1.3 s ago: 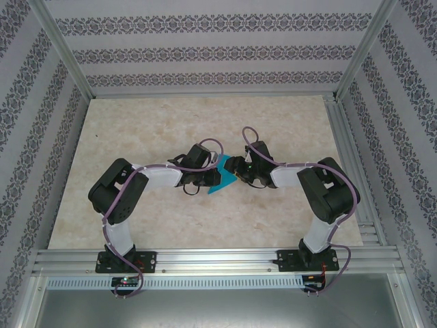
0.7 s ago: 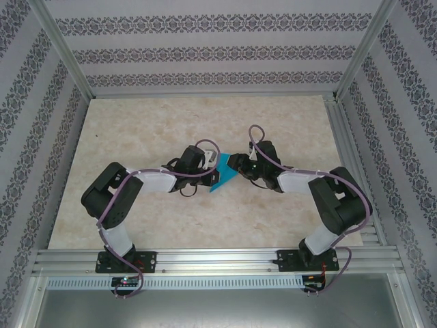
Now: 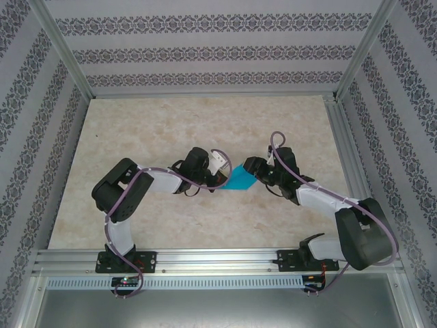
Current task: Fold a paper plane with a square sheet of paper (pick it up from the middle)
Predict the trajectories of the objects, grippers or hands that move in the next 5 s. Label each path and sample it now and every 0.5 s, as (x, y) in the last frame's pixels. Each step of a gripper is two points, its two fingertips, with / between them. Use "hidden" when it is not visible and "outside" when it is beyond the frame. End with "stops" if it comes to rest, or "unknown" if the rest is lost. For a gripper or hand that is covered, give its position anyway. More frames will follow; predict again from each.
robot's left gripper: (228, 179)/(228, 179) (230, 183)/(230, 183) (232, 180)/(233, 181) (230, 179)/(234, 181) (226, 180)/(231, 184) (227, 180)/(230, 183) (229, 180)/(231, 181) (232, 183)/(232, 183) (232, 183)/(233, 184) stops
robot's right gripper: (243, 164)/(251, 170) (239, 173)/(246, 178) (238, 174)/(244, 179) (238, 173)/(244, 178) (238, 172)/(244, 178) (238, 172)/(244, 178) (238, 172)/(244, 178) (240, 172)/(247, 178) stops

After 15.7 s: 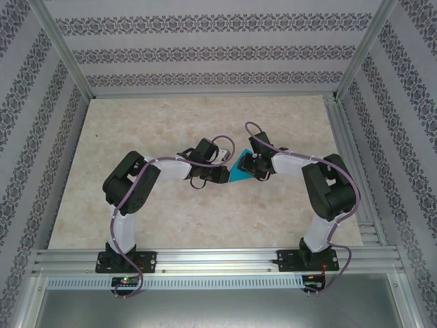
robot's left gripper: (227, 179)/(228, 179) (230, 182)/(230, 182) (231, 182)/(231, 182) (231, 182)/(231, 182) (231, 183)/(231, 183) (231, 183)/(231, 183) (228, 178)/(231, 178) (234, 178)/(236, 178) (236, 175)/(238, 175) (234, 177)/(236, 177) (233, 177)/(234, 177)
robot's right gripper: (241, 169)/(248, 173) (241, 169)/(250, 174) (246, 166)/(257, 171) stops

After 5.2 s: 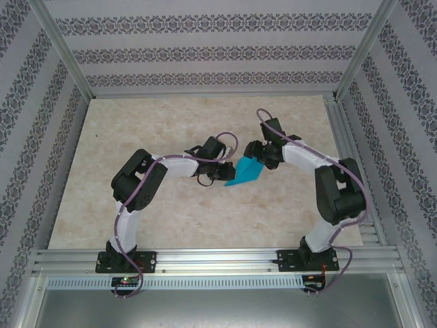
robot's right gripper: (247, 155)/(260, 162) (236, 167)/(238, 168) (238, 171)/(239, 172) (242, 166)/(244, 167) (245, 163)/(247, 164) (251, 160)/(253, 161) (254, 157)/(255, 158) (248, 154)/(252, 156) (238, 168)/(241, 170) stops

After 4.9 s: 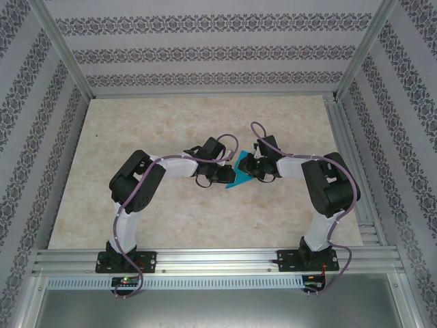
robot's left gripper: (232, 181)/(234, 181) (232, 186)/(233, 186) (229, 187)/(230, 187) (230, 188)/(232, 188) (228, 189)/(230, 189) (228, 189)/(231, 189) (231, 184)/(233, 184) (229, 185)/(231, 185) (227, 185)/(229, 185) (230, 184)/(232, 184) (227, 187)/(229, 187)

